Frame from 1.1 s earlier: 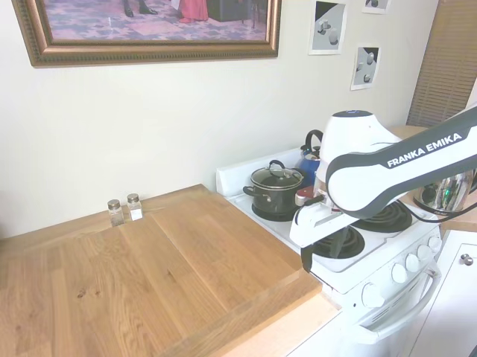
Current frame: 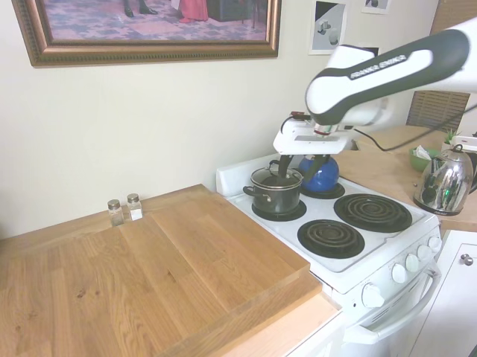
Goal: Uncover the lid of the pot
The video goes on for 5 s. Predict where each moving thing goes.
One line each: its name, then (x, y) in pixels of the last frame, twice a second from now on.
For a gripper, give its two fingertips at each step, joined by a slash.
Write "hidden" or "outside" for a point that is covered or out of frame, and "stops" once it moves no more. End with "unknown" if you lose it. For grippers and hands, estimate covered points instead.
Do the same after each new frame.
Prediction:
glass pot lid: (277, 176) (277, 176) (277, 176) (277, 176) (277, 176) (274, 170) (264, 155) (252, 146) (219, 219) (194, 288) (167, 282)
robot gripper: (281, 179)/(306, 181) (277, 175)/(297, 175) (273, 171)/(289, 170) (270, 168)/(282, 166) (273, 167)/(281, 165) (272, 161)/(277, 160) (262, 145)/(268, 143) (251, 135)/(256, 132) (212, 204)/(220, 200) (188, 274)/(197, 268) (161, 270)/(170, 266)

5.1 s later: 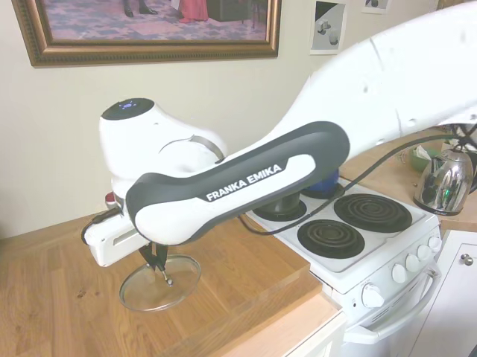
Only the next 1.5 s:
robot gripper: (154, 269)/(162, 266) (152, 279)/(160, 275) (152, 277)/(162, 271) (149, 276)/(163, 268)

